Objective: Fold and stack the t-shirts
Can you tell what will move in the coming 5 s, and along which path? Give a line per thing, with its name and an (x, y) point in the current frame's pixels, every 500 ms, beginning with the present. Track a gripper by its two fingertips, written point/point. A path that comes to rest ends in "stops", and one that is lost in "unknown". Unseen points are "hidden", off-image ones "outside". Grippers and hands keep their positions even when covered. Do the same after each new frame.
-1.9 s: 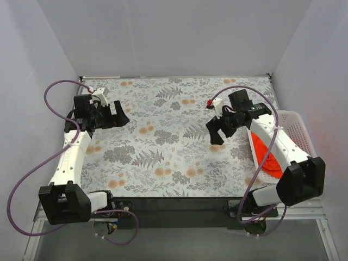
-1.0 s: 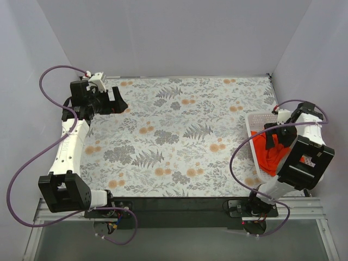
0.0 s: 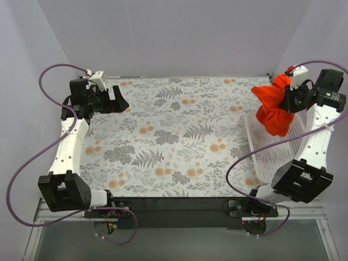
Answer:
orange-red t-shirt: (273, 106) (232, 122) (191, 138) (165, 148) (165, 148) (165, 148) (165, 145) (167, 105) (166, 116) (170, 128) (170, 129)
robot's left gripper: (112, 105)/(129, 104) (114, 99)/(130, 98) (121, 121)/(135, 123) (133, 145)/(140, 146) (132, 148)/(139, 150) (133, 149)/(140, 151) (136, 151)/(137, 151) (120, 111)/(121, 111) (108, 100)/(109, 100) (106, 141)/(108, 142) (135, 121)/(141, 125)
robot's right gripper: (282, 106)/(282, 106) (197, 114)/(203, 96) (200, 157)/(205, 145) (188, 142)/(195, 135) (177, 120)/(182, 115) (173, 125)/(179, 119) (171, 122)/(171, 122) (209, 92)/(209, 92) (220, 93)/(220, 93) (225, 126)/(225, 126) (223, 139)/(223, 139)

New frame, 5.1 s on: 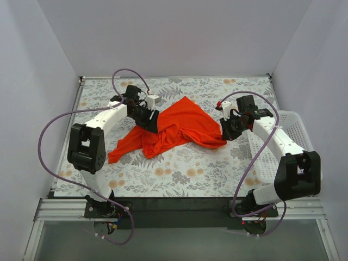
orange-red t-shirt: (170, 129) (170, 129) (170, 129) (170, 129) (170, 130) (153, 128) stops
robot's left gripper: (151, 129)/(157, 132) (154, 130)/(160, 133) (158, 131)/(160, 132) (157, 132)/(161, 133) (151, 133)/(152, 133) (106, 122)/(107, 122) (107, 129)/(108, 129) stops
robot's right gripper: (223, 139)/(223, 139) (222, 139)/(222, 139) (222, 140)/(222, 140) (222, 141)/(222, 141) (221, 145)/(221, 145) (217, 145)/(221, 142) (193, 138)/(196, 136) (183, 141)/(188, 137) (180, 141)/(186, 138) (182, 137)/(185, 136) (181, 140)/(185, 140)

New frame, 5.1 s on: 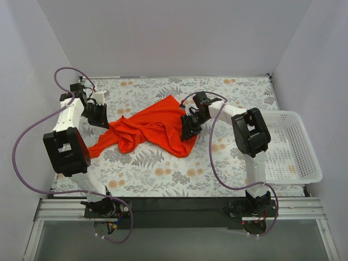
orange-red t-shirt: (150, 128) (150, 128) (150, 128) (150, 128) (149, 128) (146, 122) (152, 106) (174, 75) (151, 80) (157, 65) (164, 51)
robot's left gripper: (109, 127)/(110, 127) (109, 127)/(110, 127) (109, 127)/(110, 127) (110, 127)/(111, 127) (110, 127)/(111, 127) (99, 103)/(100, 103) (87, 80)/(88, 80) (62, 37)/(63, 37) (5, 28)/(8, 28) (59, 26)/(61, 26) (64, 13)/(65, 13)
robot's right gripper: (181, 140)/(185, 139) (186, 136)/(188, 136) (184, 138)/(187, 138) (180, 140)/(182, 140) (180, 140)/(180, 140) (205, 109)/(205, 109) (230, 84)/(230, 84) (254, 36)/(254, 36) (285, 28)/(285, 28) (246, 33)/(246, 33) (238, 13)/(238, 13)

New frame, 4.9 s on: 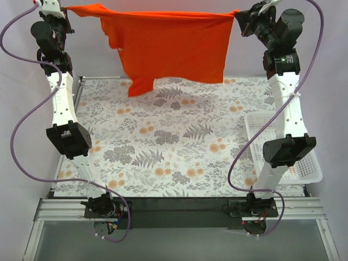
orange-red t-shirt: (164, 47) (158, 79) (159, 89) (164, 101) (171, 121) (170, 121) (168, 124) (162, 132) stops
robot's left gripper: (62, 8)/(64, 8) (92, 77)/(93, 77) (96, 84)/(97, 84) (97, 115)/(98, 116) (105, 154)/(110, 162) (118, 125)/(121, 126) (114, 137)/(116, 137) (110, 143)/(115, 144) (128, 160)/(134, 166) (133, 166)/(139, 171) (138, 170)/(140, 171)
robot's right gripper: (237, 12)/(237, 12) (222, 72)/(222, 72) (222, 81)/(222, 81) (229, 102)/(229, 102) (228, 144)/(238, 132) (221, 135)/(225, 131) (221, 142)/(224, 138) (219, 146)/(222, 142) (217, 142)/(221, 138) stops

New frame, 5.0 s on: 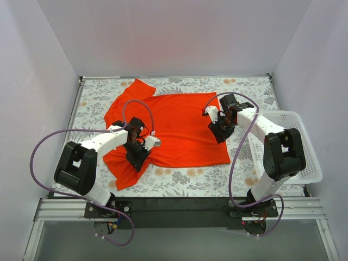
robot's left gripper: (139, 171)/(140, 172) (147, 180)/(150, 185) (126, 149)/(131, 152) (116, 165)/(121, 168) (117, 108)/(126, 112) (119, 90)/(128, 91) (119, 90)/(128, 90) (115, 87)/(124, 86) (117, 92)/(125, 92) (121, 93)/(128, 92) (115, 95)/(122, 92)
robot's right gripper: (218, 142)/(221, 138) (218, 143)/(221, 139) (218, 146)/(222, 142) (221, 158)/(224, 154) (211, 114)/(216, 108) (211, 94)/(217, 91) (211, 97)/(218, 95) (213, 97)/(213, 96) stops

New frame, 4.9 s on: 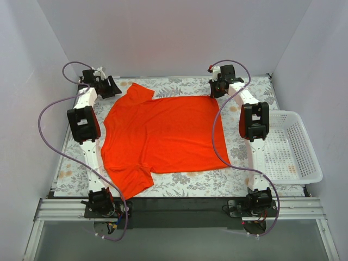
orange-red t-shirt: (161, 138) (161, 138) (161, 138) (161, 138) (161, 141) (162, 145) stops
robot's left gripper: (115, 95)/(122, 92) (125, 96)/(129, 95) (127, 97)/(128, 97) (122, 90)/(123, 90) (119, 101)/(120, 101) (121, 119)/(122, 119) (118, 117)/(119, 117) (118, 125)/(122, 126) (117, 114)/(122, 114) (117, 121)/(123, 121) (123, 130)/(124, 130)
robot's right gripper: (212, 97)/(212, 97) (212, 97)/(212, 97) (212, 97)/(212, 97) (213, 90)/(213, 90) (217, 99)/(217, 99) (217, 104)/(217, 104) (217, 107)/(217, 107) (215, 115)/(221, 110) (211, 114)/(214, 111) (213, 121)/(216, 118) (197, 105)/(201, 101)

